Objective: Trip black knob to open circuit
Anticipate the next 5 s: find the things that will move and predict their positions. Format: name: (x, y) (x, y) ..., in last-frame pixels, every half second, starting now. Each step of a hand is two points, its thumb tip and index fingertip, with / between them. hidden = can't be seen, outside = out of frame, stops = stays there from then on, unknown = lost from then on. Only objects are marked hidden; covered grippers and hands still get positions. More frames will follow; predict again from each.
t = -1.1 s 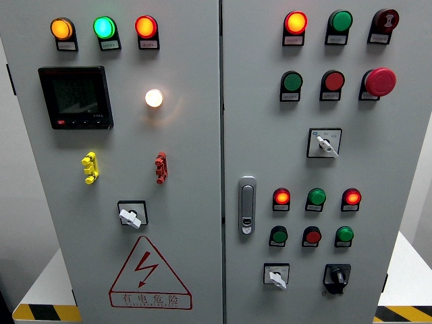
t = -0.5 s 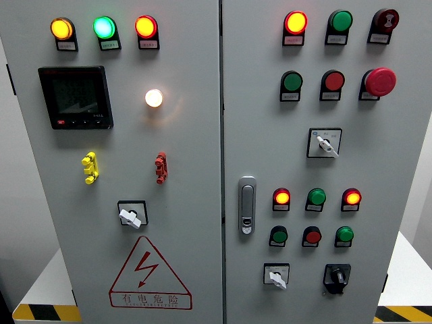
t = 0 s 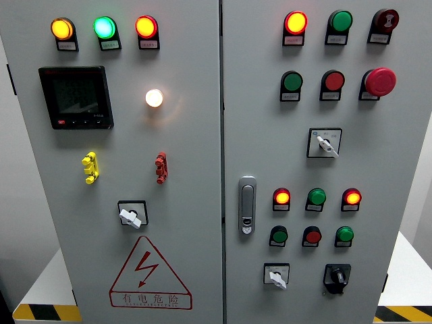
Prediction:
robot hand: outside outside outside outside outside outside outside outside (353, 323)/(355, 300) (348, 319)/(349, 291) (345, 316)/(347, 289)

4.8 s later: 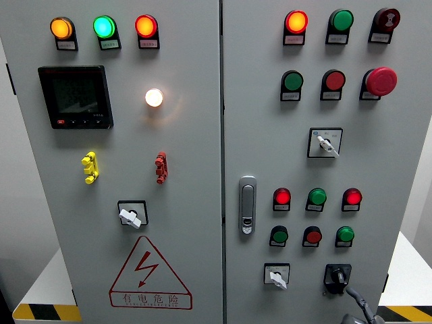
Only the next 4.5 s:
robot hand: (346, 317)/(348, 289) (342, 316)/(345, 289) (339, 315)/(342, 289) (335, 315)/(340, 290) (331, 315)/(337, 290) (330, 315)/(335, 289) (332, 315)/(337, 289) (339, 315)/(343, 289) (347, 317)/(348, 291) (350, 323)/(351, 300)

